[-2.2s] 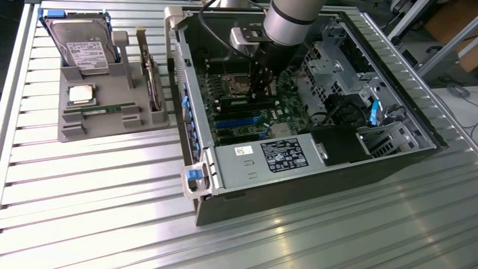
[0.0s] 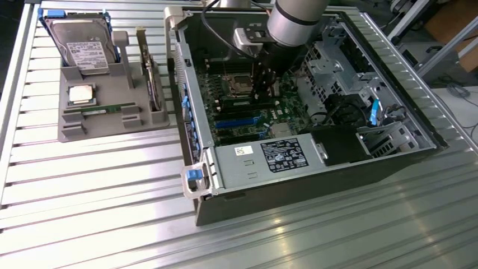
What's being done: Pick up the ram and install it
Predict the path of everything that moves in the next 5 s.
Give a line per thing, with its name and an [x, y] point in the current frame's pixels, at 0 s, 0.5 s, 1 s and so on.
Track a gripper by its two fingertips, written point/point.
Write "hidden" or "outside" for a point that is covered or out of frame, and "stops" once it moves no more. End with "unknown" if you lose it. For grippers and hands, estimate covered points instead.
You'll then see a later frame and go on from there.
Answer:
gripper: [255, 102]/[255, 103] [254, 101]/[255, 103] [254, 102]/[255, 103] [256, 102]/[256, 103] [256, 103]/[257, 104] [256, 103]/[256, 105] [255, 101]/[257, 107] [258, 93]/[260, 99] [267, 94]/[267, 94] [271, 88]/[271, 88] [274, 86]/[274, 87]

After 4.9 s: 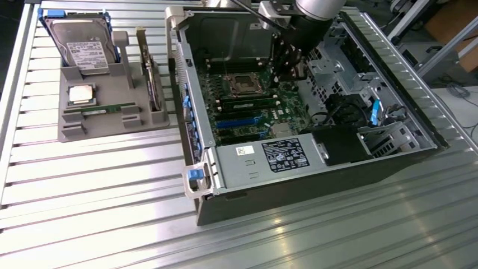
gripper: [274, 86]/[274, 87] [274, 86]/[274, 87] [280, 87]/[280, 87] [281, 87]/[281, 87] [283, 87]/[283, 87] [283, 87]/[283, 87] [284, 86]/[284, 86] [288, 77]/[288, 77] [290, 73]/[290, 73] stops

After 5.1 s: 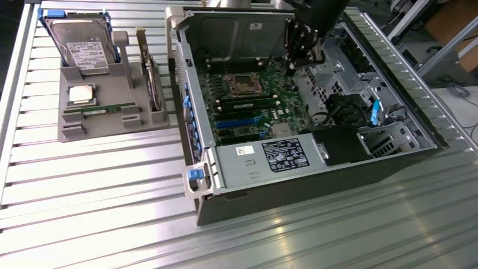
gripper: [289, 74]/[289, 74] [288, 76]/[288, 76] [287, 79]/[287, 79] [286, 81]/[286, 81] [285, 82]/[285, 82] [284, 82]/[284, 82] [283, 83]/[283, 84] [283, 85]/[283, 85] stops

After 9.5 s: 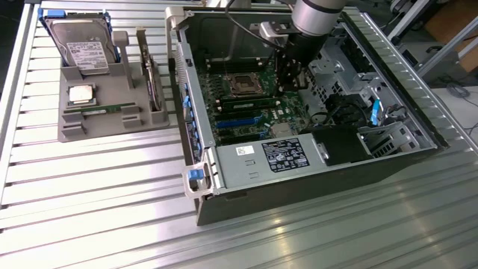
gripper: [279, 96]/[279, 96] [279, 97]/[279, 97] [279, 98]/[279, 98] [279, 98]/[279, 99] [279, 99]/[279, 99] [278, 99]/[279, 99] [278, 100]/[278, 100] [280, 96]/[280, 97] [270, 96]/[270, 97] [252, 98]/[252, 98] [238, 100]/[238, 100]

